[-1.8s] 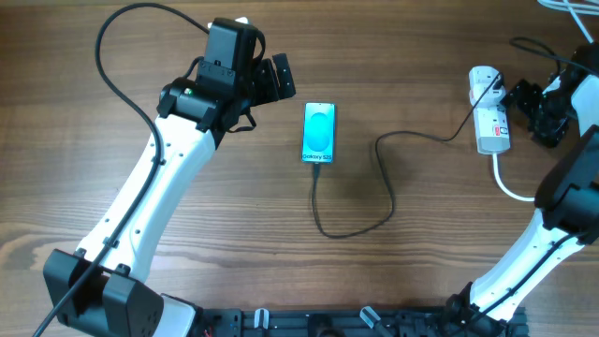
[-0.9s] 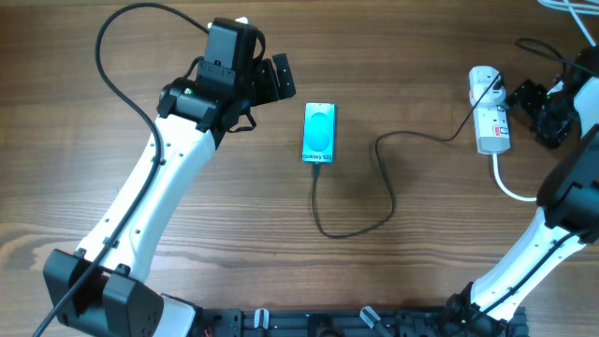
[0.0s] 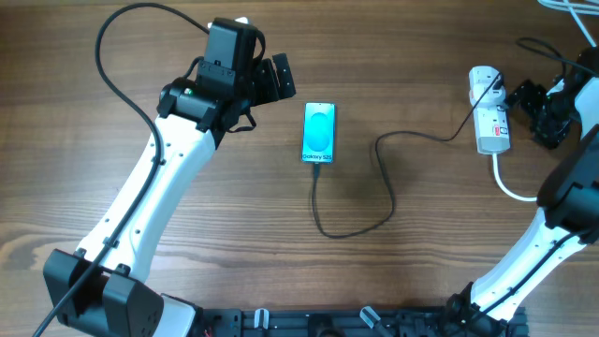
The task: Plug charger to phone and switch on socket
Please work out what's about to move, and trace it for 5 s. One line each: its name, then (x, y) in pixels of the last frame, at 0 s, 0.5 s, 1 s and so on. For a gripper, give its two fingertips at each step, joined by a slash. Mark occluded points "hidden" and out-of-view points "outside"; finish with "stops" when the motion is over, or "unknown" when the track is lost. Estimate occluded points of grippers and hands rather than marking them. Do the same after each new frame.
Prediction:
robot's right gripper: (504, 108)/(533, 137) (500, 107)/(530, 136) (499, 110)/(529, 138) (531, 87)/(565, 124) (511, 83)/(556, 117) (482, 164)/(526, 193) (479, 174)/(519, 207) (466, 164)/(513, 186) (432, 169)/(484, 162) (427, 177)/(482, 165) (429, 172)/(483, 162)

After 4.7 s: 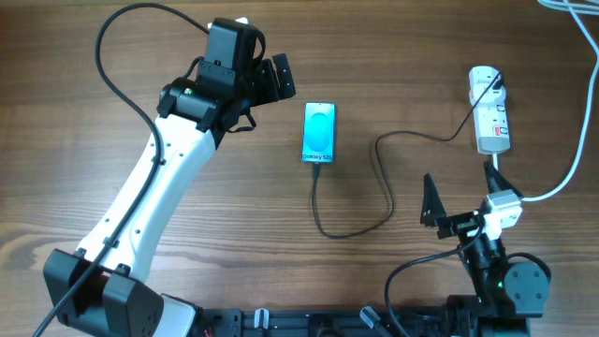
robot's left gripper: (241, 84)/(288, 73) (241, 84)/(288, 73) (241, 84)/(288, 73) (241, 84)/(288, 73) (241, 84)/(288, 73) (241, 84)/(288, 73) (241, 84)/(288, 73) (236, 98)/(284, 88) (211, 136)/(258, 130) (202, 154)/(246, 163) (194, 160)/(239, 168)

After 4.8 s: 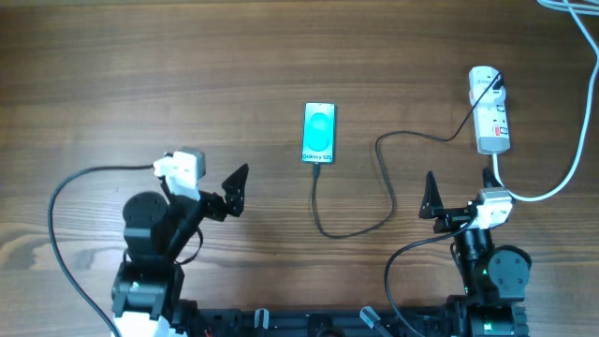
robot's left gripper: (201, 155)/(245, 166) (179, 161)/(226, 167) (170, 166)/(219, 172) (158, 167)/(209, 171) (162, 178)/(209, 177) (156, 179)/(206, 178) stops

